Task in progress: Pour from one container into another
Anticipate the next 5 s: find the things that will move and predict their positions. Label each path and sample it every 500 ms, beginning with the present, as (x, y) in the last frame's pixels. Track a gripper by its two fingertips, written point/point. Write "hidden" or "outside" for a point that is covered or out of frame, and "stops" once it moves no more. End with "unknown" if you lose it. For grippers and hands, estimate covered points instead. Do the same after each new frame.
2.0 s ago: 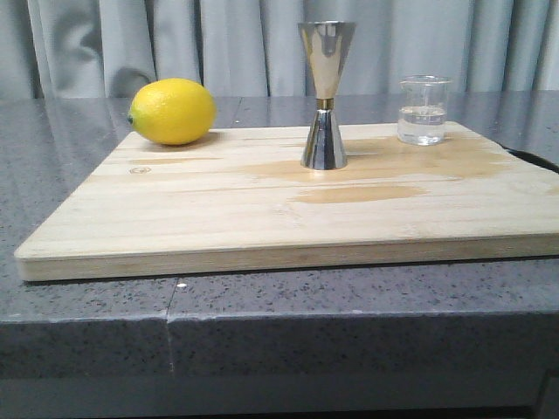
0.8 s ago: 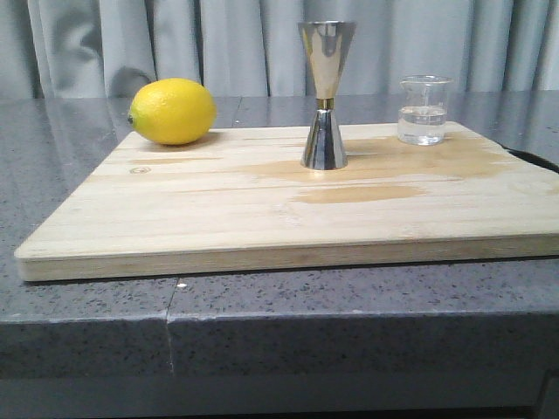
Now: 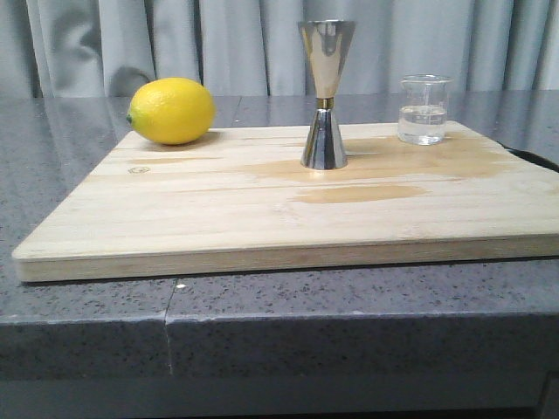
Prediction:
steel double-cone jigger: (326, 95) (326, 95) (326, 95) (326, 95) (326, 95) (326, 95) (326, 95) (325, 94) (323, 90) (322, 70) (321, 39)
robot's left gripper: outside outside outside (206, 58)/(271, 66) (300, 99)/(365, 102) (322, 82)/(386, 81) (319, 112)/(379, 112) (332, 109)/(360, 109) (337, 99)/(353, 99) (337, 98)/(353, 98) (335, 53)/(351, 51)
robot's right gripper: outside outside outside outside outside outside outside outside outside outside (542, 26)/outside

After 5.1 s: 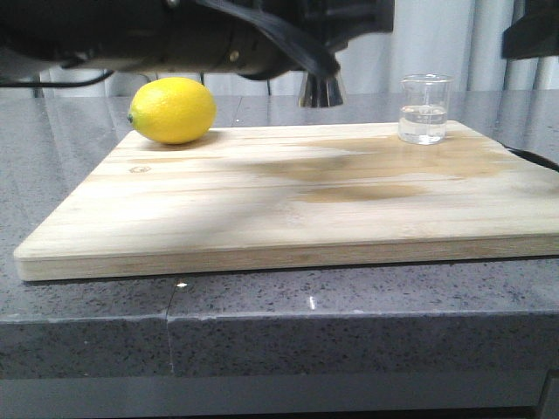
steel double-cone jigger: (321, 32) (320, 20) (320, 7) (320, 0) (320, 0) (320, 0) (320, 0) (320, 0) (320, 3) (322, 13) (325, 26)
small clear glass beaker: (424, 110) (424, 110) (424, 110) (424, 110) (423, 110) (423, 109) (423, 109) (425, 109) (429, 89) (428, 72) hidden
robot's left gripper: (334, 42)/(350, 39) outside outside outside outside outside outside outside outside (333, 15)/(350, 11) (341, 26)/(358, 24)
robot's right gripper: (519, 44)/outside (452, 86)/(497, 85) (434, 100)/(476, 99) (420, 106)/(464, 103) (413, 93)/(459, 91) (404, 107)/(448, 103) (400, 110)/(443, 105) (404, 111)/(440, 107) (407, 109)/(436, 106) (412, 22)/(443, 14) outside

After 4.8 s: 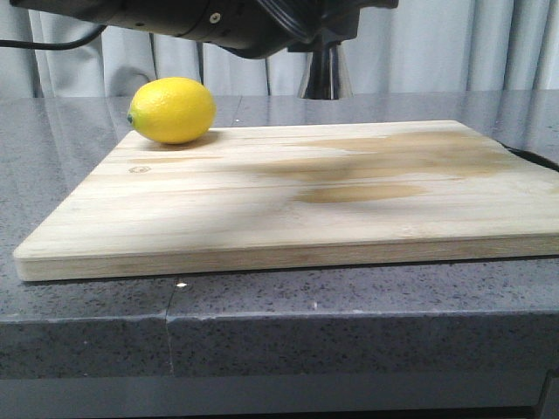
robot's right gripper: outside outside outside outside outside outside outside outside outside outside (411, 15)/(443, 9)

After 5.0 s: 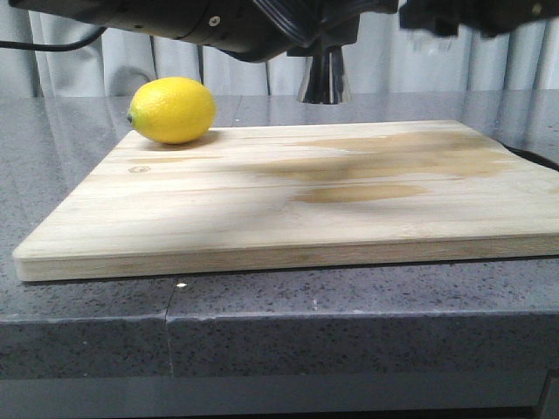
steel double-cone jigger: (324, 29) (324, 29) (316, 26) (309, 24) (301, 21) (250, 62) (217, 94) (207, 105) (217, 108) stops
small clear glass beaker: (431, 19) (404, 101) (403, 102) stops
robot's left gripper: (341, 28)/(358, 25) (341, 28)/(358, 25) (341, 28)/(358, 25) (341, 28)/(358, 25) (317, 25)/(333, 22) (259, 64)/(274, 64) (235, 115)/(249, 115) (222, 118)/(236, 117) (240, 119)/(255, 120) (229, 119)/(268, 122) (217, 97)/(263, 99)
robot's right gripper: (411, 15)/(443, 9) (383, 102)/(411, 98) (377, 107)/(407, 103) (364, 88)/(413, 79) outside outside stops

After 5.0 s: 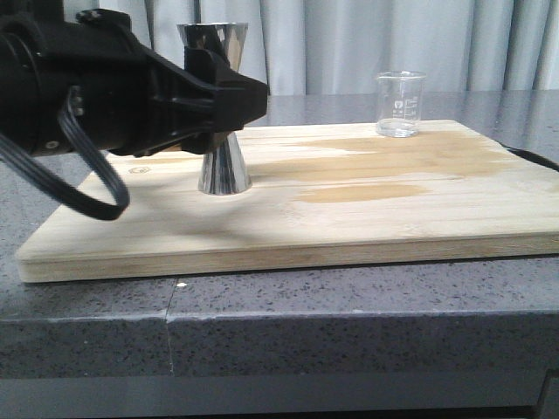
robot's left gripper: (217, 97)/(263, 99) (179, 120)/(224, 124) outside outside stops

